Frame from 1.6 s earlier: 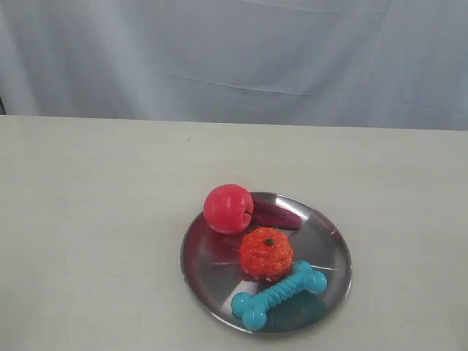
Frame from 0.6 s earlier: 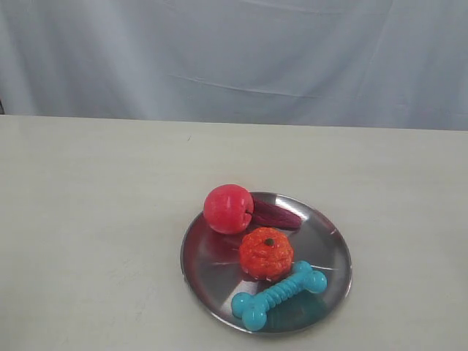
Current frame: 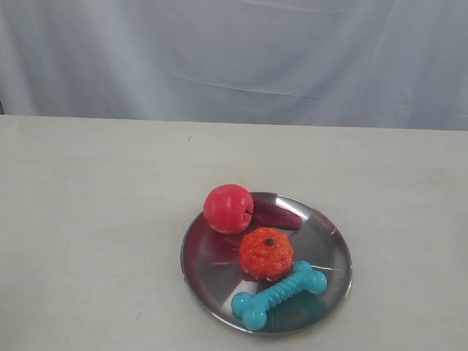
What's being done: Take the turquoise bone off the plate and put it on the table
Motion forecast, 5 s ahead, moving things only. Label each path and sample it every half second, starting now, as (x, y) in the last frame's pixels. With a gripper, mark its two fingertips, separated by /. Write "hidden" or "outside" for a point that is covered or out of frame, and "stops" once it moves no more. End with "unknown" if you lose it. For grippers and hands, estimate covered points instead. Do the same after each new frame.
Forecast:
turquoise toy bone: (279, 294) (279, 294) (279, 294) (279, 294) (279, 294) (279, 294) (269, 296) (265, 298) (273, 257) (317, 159) (411, 162)
round steel plate: (266, 263) (266, 263) (266, 263) (266, 263) (266, 263) (266, 263) (259, 265) (250, 269) stops
red apple: (228, 209) (228, 209) (228, 209) (228, 209) (228, 209) (228, 209) (222, 211) (210, 214) stops
orange toy pumpkin: (266, 253) (266, 253) (266, 253) (266, 253) (266, 253) (266, 253) (258, 255) (251, 260) stops
purple sweet potato: (272, 214) (272, 214) (272, 214) (272, 214) (272, 214) (272, 214) (265, 215) (256, 218) stops
robot's right gripper: outside outside (393, 99)/(393, 99) (337, 188)/(349, 170) (323, 269)/(332, 233) (309, 292)/(317, 258) (296, 296)/(304, 269) (290, 288)/(296, 267) (291, 240)/(298, 218) (341, 139)/(359, 123) (435, 133)/(460, 122)

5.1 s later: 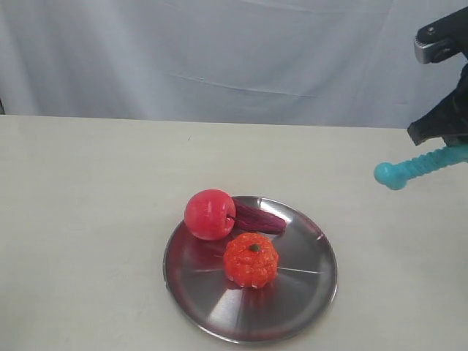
turquoise toy bone: (430, 162) (402, 188) (395, 212) (392, 235) (391, 249) stops
robot's right gripper: (447, 139)/outside (404, 176)/(425, 164) (389, 209)/(409, 196) (346, 248)/(375, 234) (359, 105)/(368, 102) outside outside stops

